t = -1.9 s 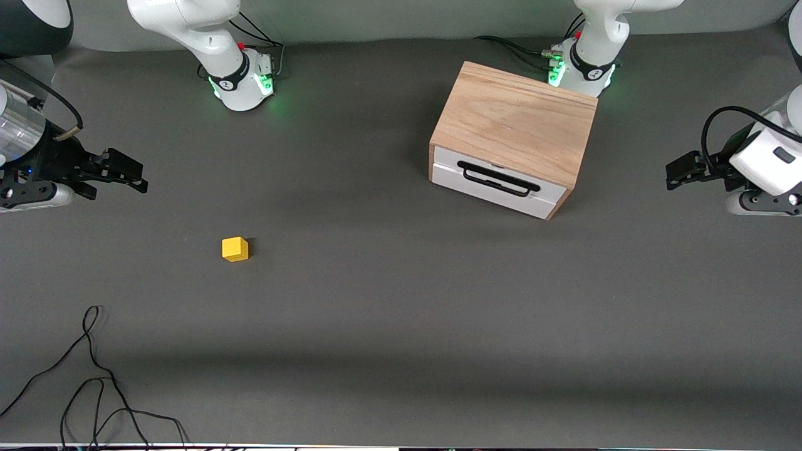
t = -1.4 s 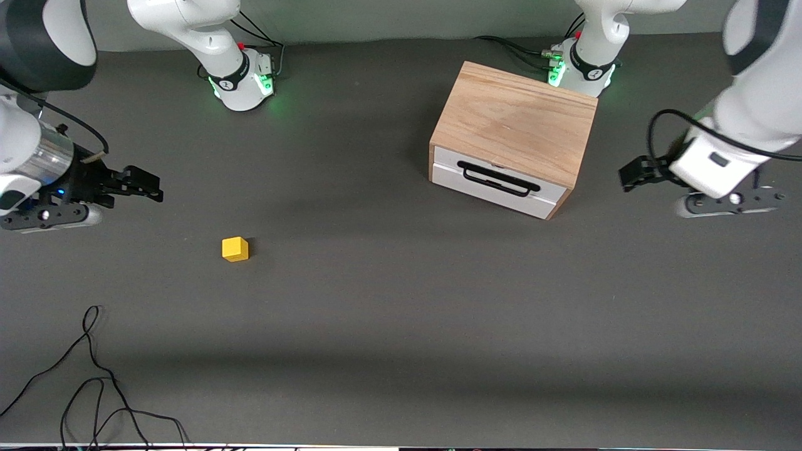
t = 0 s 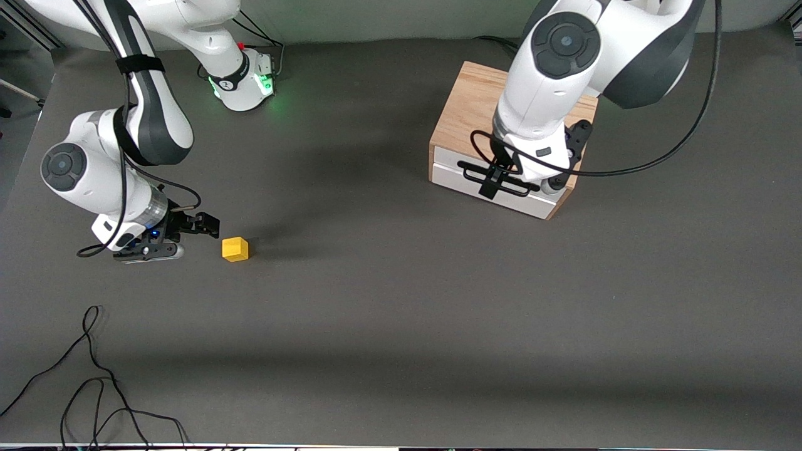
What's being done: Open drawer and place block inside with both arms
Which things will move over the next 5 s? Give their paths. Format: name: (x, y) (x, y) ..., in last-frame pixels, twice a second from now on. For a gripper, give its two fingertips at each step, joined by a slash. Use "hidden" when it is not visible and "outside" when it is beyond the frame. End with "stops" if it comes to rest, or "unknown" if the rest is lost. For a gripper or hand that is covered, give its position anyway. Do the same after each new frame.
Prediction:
robot's left gripper: (488, 190)/(508, 152) (492, 182)/(509, 143) (492, 196)/(508, 158) (491, 205)/(504, 170) (487, 213)/(500, 179) (486, 214)/(498, 180) (485, 215)/(497, 182) (483, 218)/(495, 185) (482, 220)/(493, 188) (477, 228)/(488, 196) (472, 238)/(483, 205)
robot's right gripper: (180, 238)/(216, 235) (185, 241)/(220, 238) (190, 245)/(224, 241) (192, 246)/(227, 242) (193, 246)/(227, 242) (195, 245)/(230, 242) (205, 253)/(238, 249) (213, 254)/(245, 250) (215, 253)/(247, 250) stops

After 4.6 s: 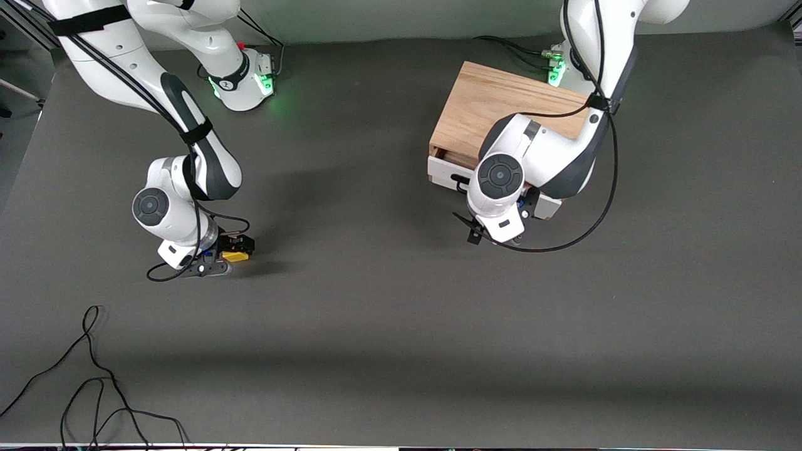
yellow block: (236, 249) (236, 249) (236, 249) (236, 249) (236, 249) (234, 250) (231, 250) (223, 248) (209, 243) (223, 227) (284, 208)
white-fronted wooden drawer: (504, 163) (500, 170) (497, 179) (494, 187) (490, 194) (488, 200) (486, 205) stops
robot's left gripper: (475, 232)/(486, 199) (471, 240)/(483, 207) (466, 251)/(478, 218) (461, 260)/(473, 227) (458, 266)/(470, 233) (454, 273)/(466, 240) (448, 284)/(461, 251) (456, 292)/(471, 257) (523, 256)/(557, 227) (632, 218)/(681, 204) (660, 199)/(710, 192)
robot's right gripper: (218, 255)/(249, 252) (222, 256)/(248, 253) (223, 256)/(249, 253) (226, 256)/(250, 253) (229, 256)/(247, 254) (229, 258)/(247, 256) (225, 258)/(244, 255) (219, 257)/(238, 254) (202, 252)/(224, 249) (196, 240)/(220, 238) (281, 198)/(306, 201)

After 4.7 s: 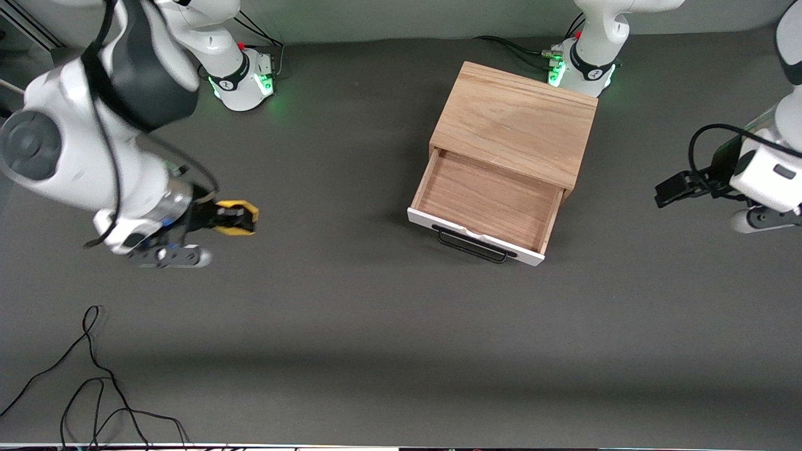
yellow block: (236, 218) (318, 201) (401, 184) (437, 183) (456, 186) (459, 190) (458, 192) stops
robot's left gripper: (659, 203)/(709, 194) (659, 192)/(710, 189) (667, 190)/(719, 188) (667, 190)/(720, 191) (665, 192)/(718, 192) (668, 188)/(723, 191) stops
robot's right gripper: (226, 227)/(250, 227) (314, 188)/(339, 192) (392, 186)/(417, 188) (432, 186)/(455, 189) (444, 192)/(465, 196) (446, 191)/(466, 194) (441, 192)/(470, 197) (441, 191)/(477, 198) (395, 203)/(436, 214) (315, 195)/(359, 208) (245, 205)/(290, 217)

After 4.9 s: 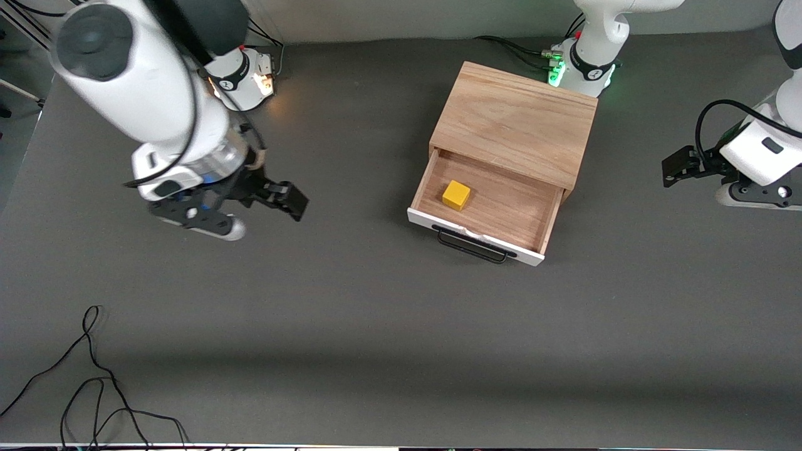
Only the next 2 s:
robot's right gripper: (255, 203)/(300, 216) (185, 205)/(232, 214) (123, 196)/(170, 200) (108, 197)/(152, 200) (113, 196)/(157, 198)

